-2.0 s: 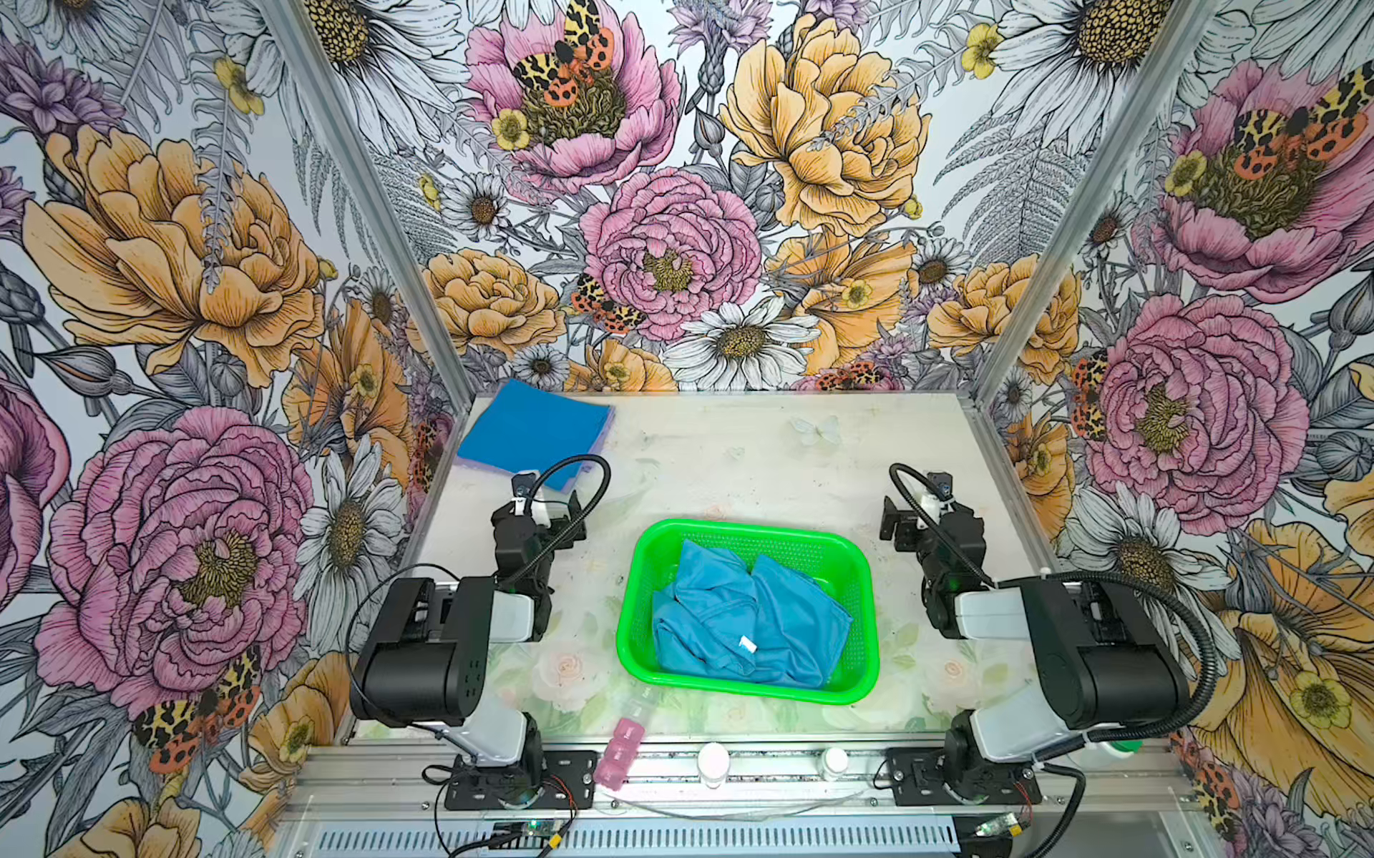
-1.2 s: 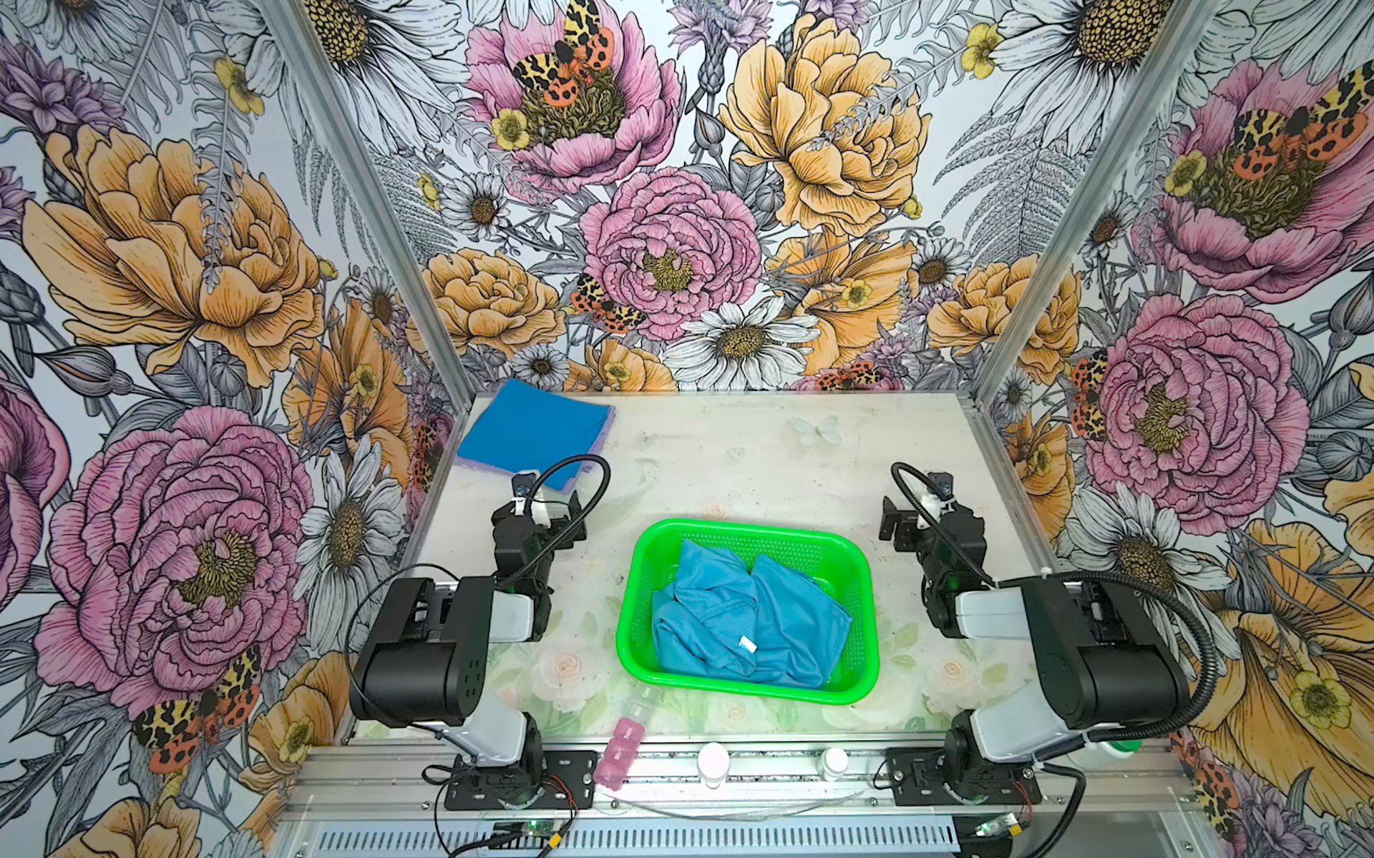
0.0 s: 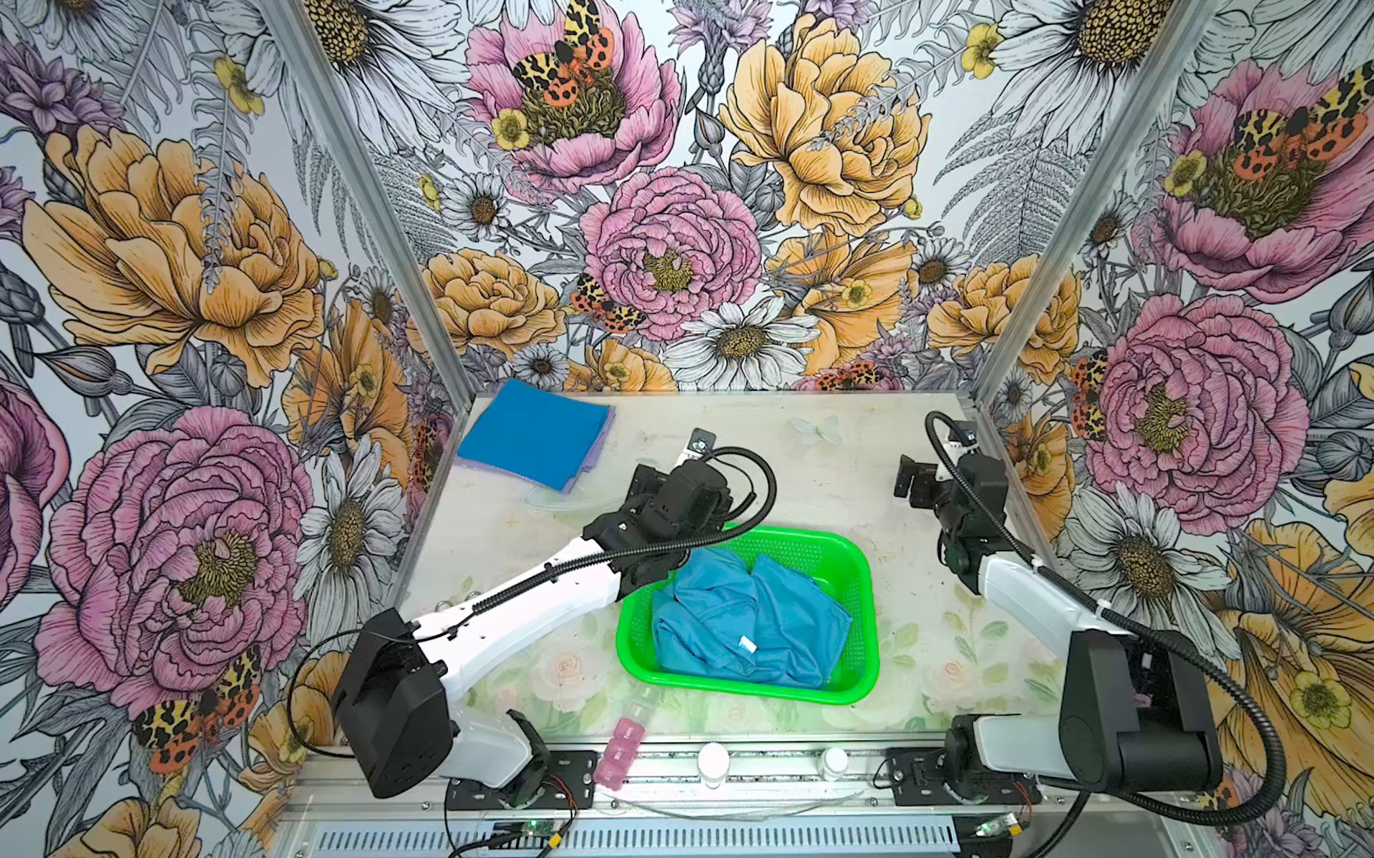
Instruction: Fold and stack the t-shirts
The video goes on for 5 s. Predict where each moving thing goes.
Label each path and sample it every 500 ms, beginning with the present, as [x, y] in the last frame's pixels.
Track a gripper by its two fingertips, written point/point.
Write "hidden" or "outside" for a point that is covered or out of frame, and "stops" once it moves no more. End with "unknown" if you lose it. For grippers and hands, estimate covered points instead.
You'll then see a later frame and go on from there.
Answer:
light blue t-shirt: [747, 618] [747, 618] [747, 619] [735, 592] [631, 482] [526, 414] [500, 412] [553, 453] [612, 487] [633, 494] [653, 497]
green plastic basket: [747, 609] [747, 609] [747, 609] [747, 609] [747, 609] [746, 597] [742, 567] [792, 517] [894, 462] [953, 438] [958, 438]
robot's left gripper: [655, 471]/[711, 491] [713, 580]/[766, 603] [730, 597]/[759, 609] [720, 520]/[721, 520] [573, 348]/[575, 348] [443, 233]/[445, 232] [429, 267]/[431, 266] [498, 321]/[499, 321] [584, 365]/[585, 364] [645, 392]/[646, 392] [671, 394]/[672, 394]
robot's right gripper: [904, 459]/[961, 464] [915, 451]/[975, 461] [909, 457]/[968, 467] [844, 482]/[898, 480] [825, 519]/[878, 517] [811, 552]/[860, 548] [817, 551]/[843, 550] [881, 522]/[892, 525] [994, 504]/[1004, 512] [1033, 483]/[1042, 492] [1016, 476]/[1052, 507]

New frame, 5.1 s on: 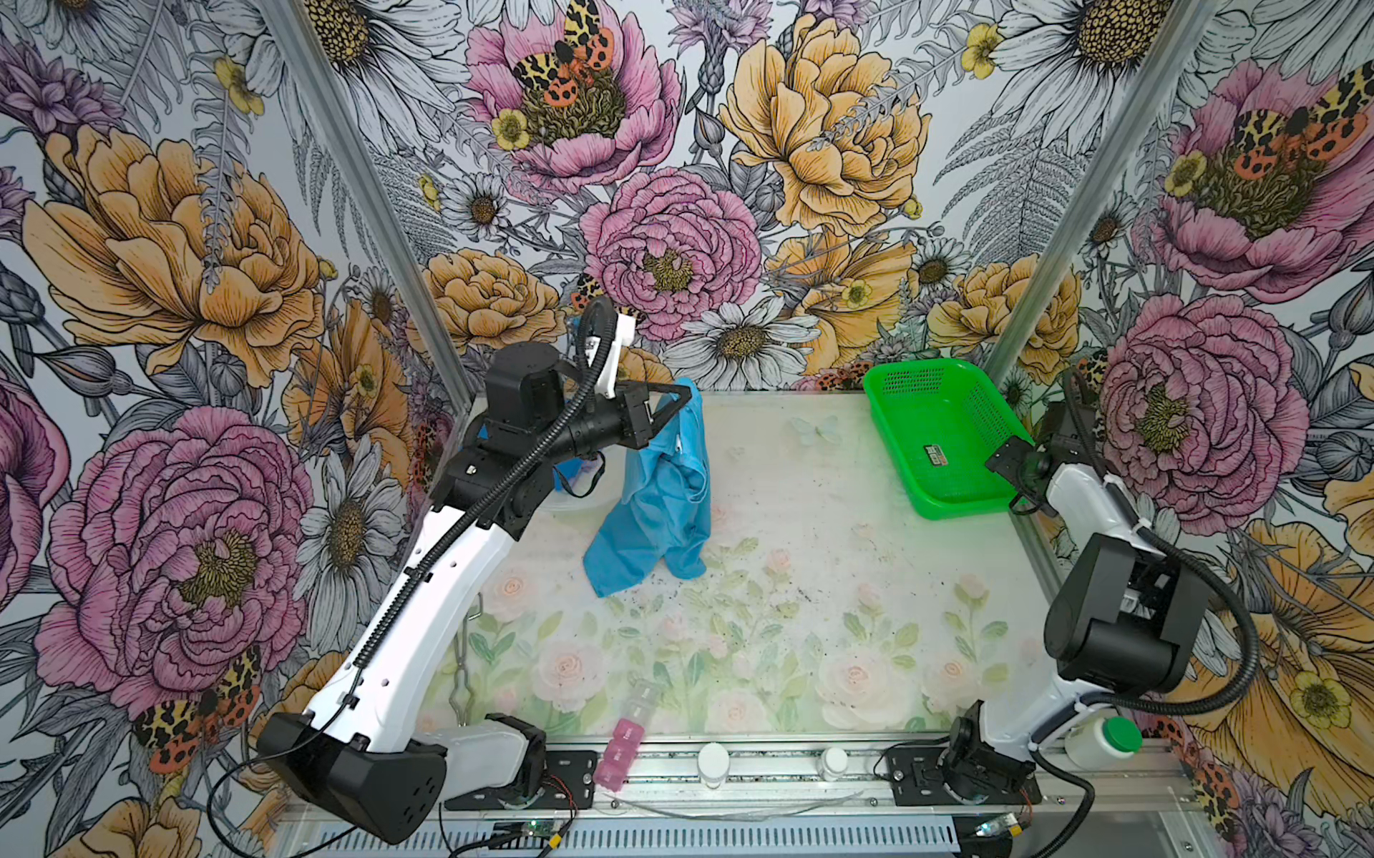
light blue t-shirt: [657, 498] [775, 483] [734, 513] [719, 518] [704, 523] [698, 527] [727, 506] [746, 504] [760, 539] [781, 552] [784, 553]
robot's left gripper: [687, 393]/[688, 393] [749, 352]/[750, 353] [635, 414]/[645, 408] [590, 487]/[623, 462] [649, 555]/[681, 537] [674, 555]/[677, 553] [677, 454]/[678, 454] [653, 431]/[653, 431] [642, 429]/[643, 429] [601, 429]/[636, 408] [629, 573]/[676, 561]
robot's right gripper: [1002, 462]/[1043, 493] [844, 488]/[888, 480] [844, 496]/[892, 490] [801, 551]/[842, 544] [779, 590]/[810, 581] [795, 580]/[796, 579] [838, 504]/[840, 503] [886, 452]/[888, 451] [878, 400]/[879, 399] [850, 404]/[900, 396] [842, 549]/[899, 543]

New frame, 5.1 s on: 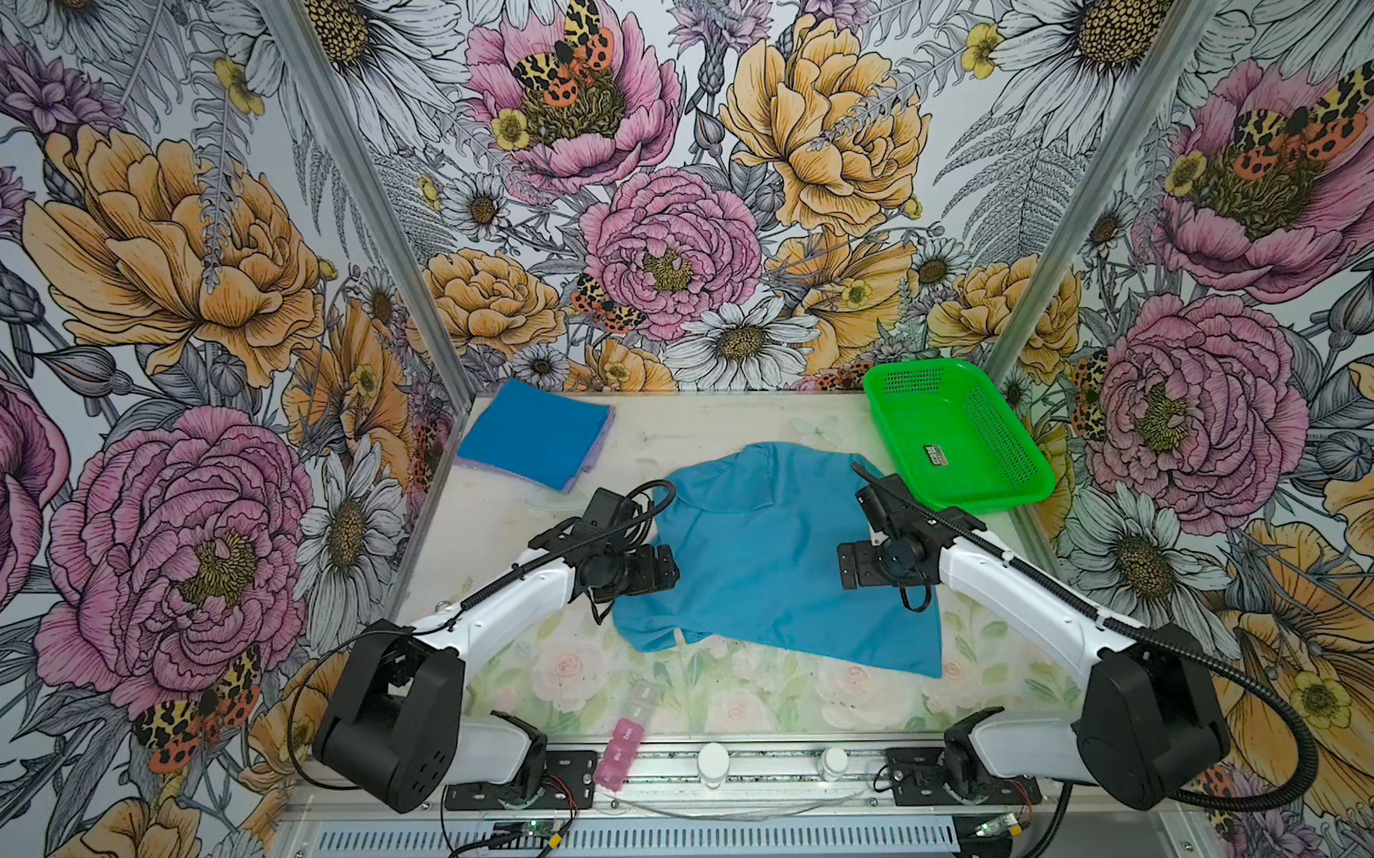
light blue t-shirt: [784, 553] [784, 553] [775, 542] [754, 514] [742, 498] stops
robot's left gripper: [630, 584]/[677, 574] [617, 625]/[665, 615] [648, 628]/[649, 628] [639, 553]/[639, 553] [654, 527]/[655, 527] [593, 576]/[627, 551] [610, 638]/[645, 618] [624, 634]/[637, 628] [625, 612]/[626, 612] [618, 604]/[618, 603] [626, 582]/[629, 580]
robot's right gripper: [848, 570]/[906, 567] [867, 597]/[926, 611] [817, 554]/[869, 564] [755, 465]/[799, 473] [798, 469]/[847, 474] [828, 534]/[879, 535] [842, 554]/[892, 555] [854, 550]/[892, 553] [869, 556]/[893, 560] [873, 540]/[875, 540] [892, 517]/[894, 517]

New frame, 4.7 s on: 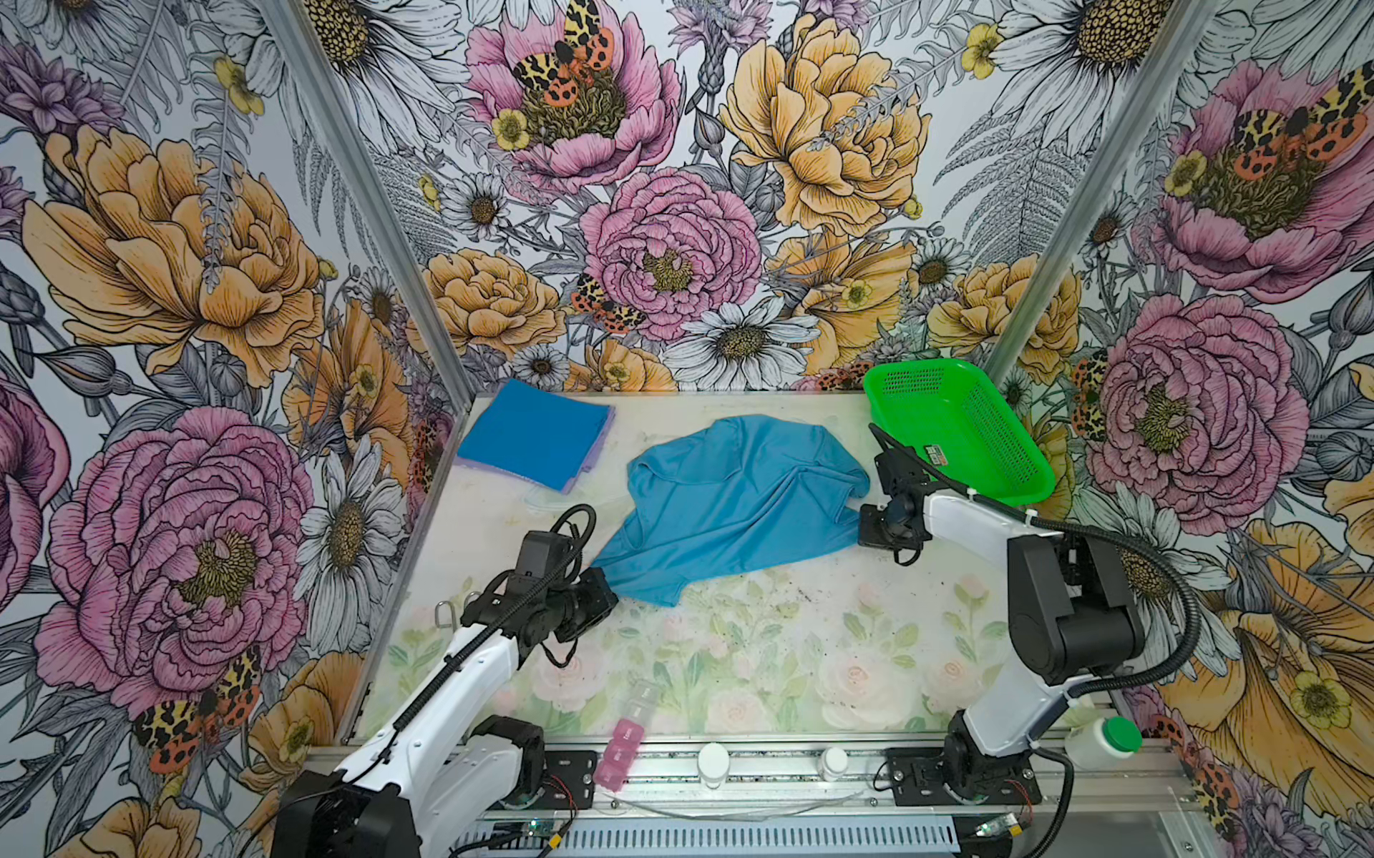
light blue t-shirt: [734, 504] [740, 509] [741, 511] [741, 511] [742, 501] [745, 489] [717, 477] [705, 512] [706, 528] [715, 541] [717, 543]
robot's left gripper: [615, 600]/[616, 600] [616, 597]/[643, 573] [614, 640]/[643, 623] [599, 645]/[619, 635] [613, 627]/[615, 627] [630, 543]/[631, 543] [557, 431]/[558, 430] [565, 479]/[566, 479] [566, 526]/[567, 526] stops
robot's right gripper: [875, 538]/[876, 538] [894, 523]/[895, 523] [892, 533]/[893, 533] [890, 532]/[892, 532] [889, 531]/[890, 531] [873, 502]/[874, 502] [883, 458]/[884, 458] [859, 521]/[860, 521] [827, 569]/[828, 569] [821, 625]/[846, 627] [831, 661]/[847, 662]

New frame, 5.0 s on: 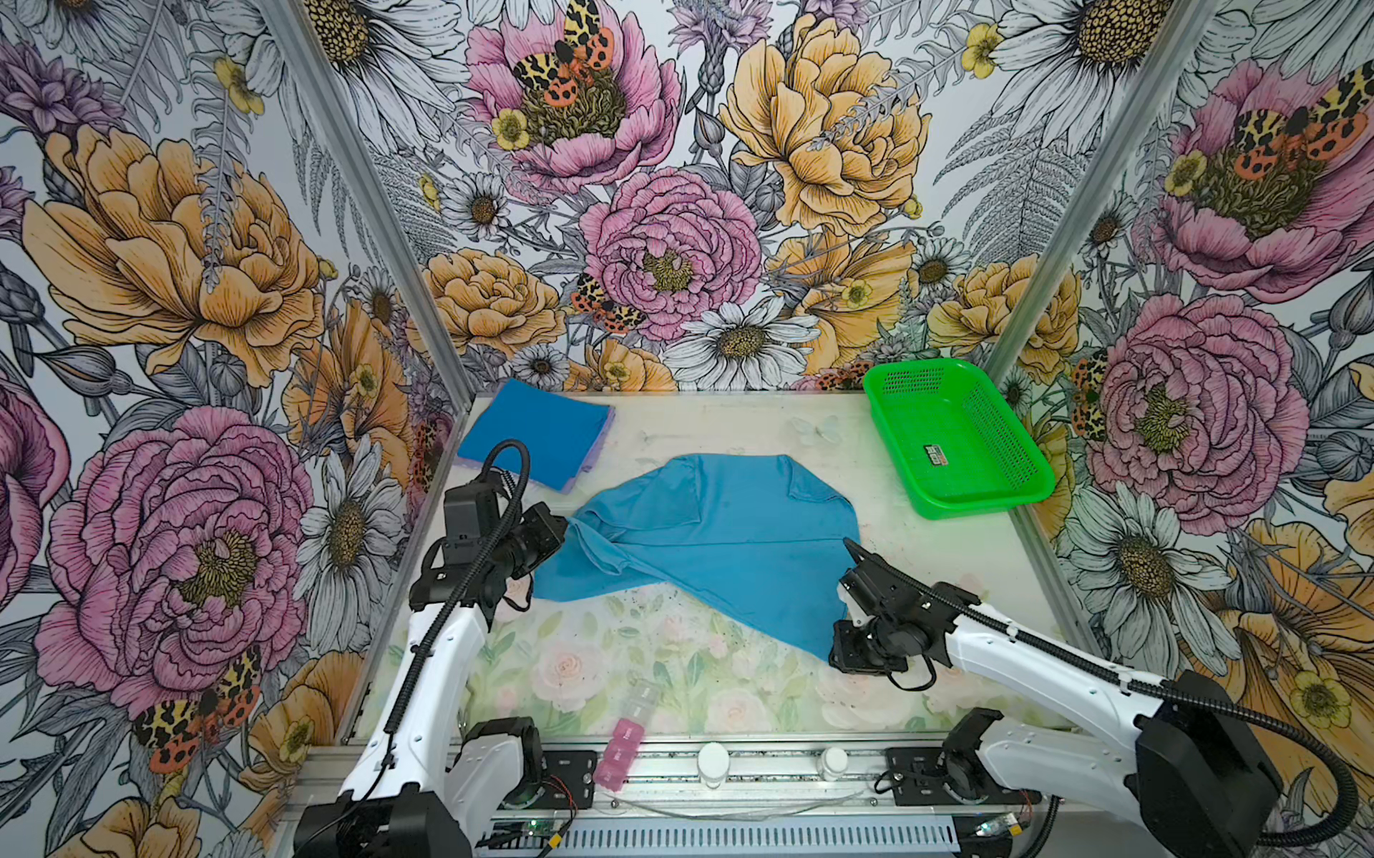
light blue t-shirt: [717, 543] [717, 543] [711, 518] [711, 436] [695, 421] [711, 471] [717, 374] [729, 426] [734, 506] [738, 526] [740, 524]
robot's left gripper: [564, 523]/[565, 522] [565, 523]/[565, 523] [575, 485]/[575, 485] [549, 334]/[550, 334] [435, 255]/[436, 255] [546, 254]/[546, 254] [575, 231]/[576, 230] [591, 435]/[592, 435] [603, 593]/[604, 593] [603, 607]/[604, 607] [625, 557]/[625, 557]
robot's right gripper: [831, 661]/[847, 662] [820, 650]/[824, 651] [828, 580]/[829, 580] [894, 379]/[896, 379] [952, 315]/[954, 315] [898, 309]/[900, 309] [897, 278]/[898, 278] [880, 480]/[881, 480] [888, 582]/[890, 583] [893, 601]/[894, 601] [880, 607]/[881, 608]

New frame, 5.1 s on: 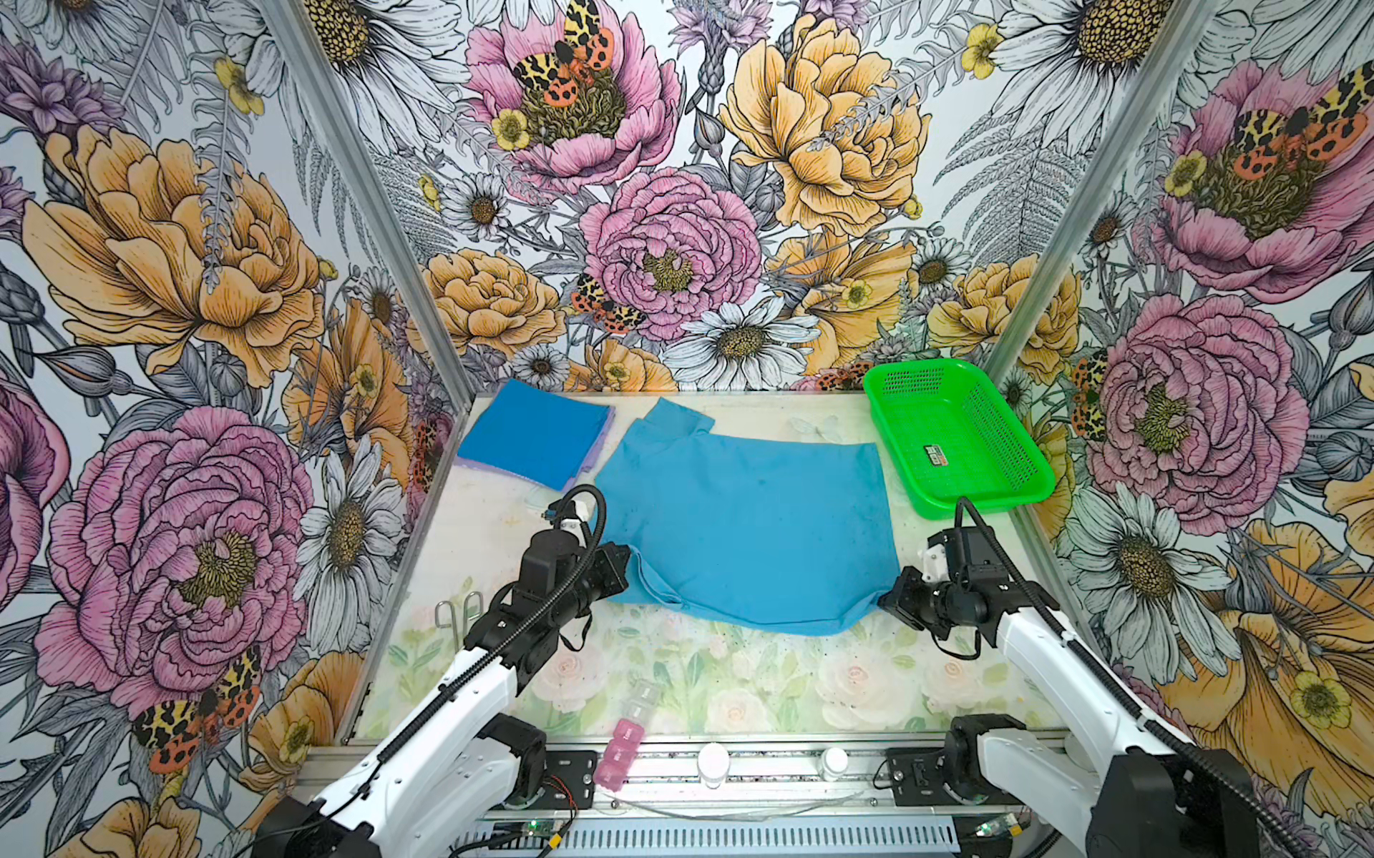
robot's left gripper: [627, 550]/[627, 550] [626, 524]/[626, 524] [626, 512]/[626, 512] [630, 497]/[631, 496] [634, 493]/[634, 492] [634, 491]/[634, 490] [609, 471]/[643, 454] [569, 537]/[608, 511] [561, 563]/[601, 534] [561, 567]/[601, 538] [570, 575]/[601, 551]
robot's right gripper: [881, 602]/[882, 603] [892, 581]/[893, 582] [895, 580]/[896, 580] [895, 570]/[896, 571] [891, 561]/[892, 562] [892, 550]/[893, 550] [881, 511]/[918, 537] [857, 530]/[898, 554] [846, 517]/[886, 540] [843, 496]/[882, 519] [864, 532]/[906, 556]

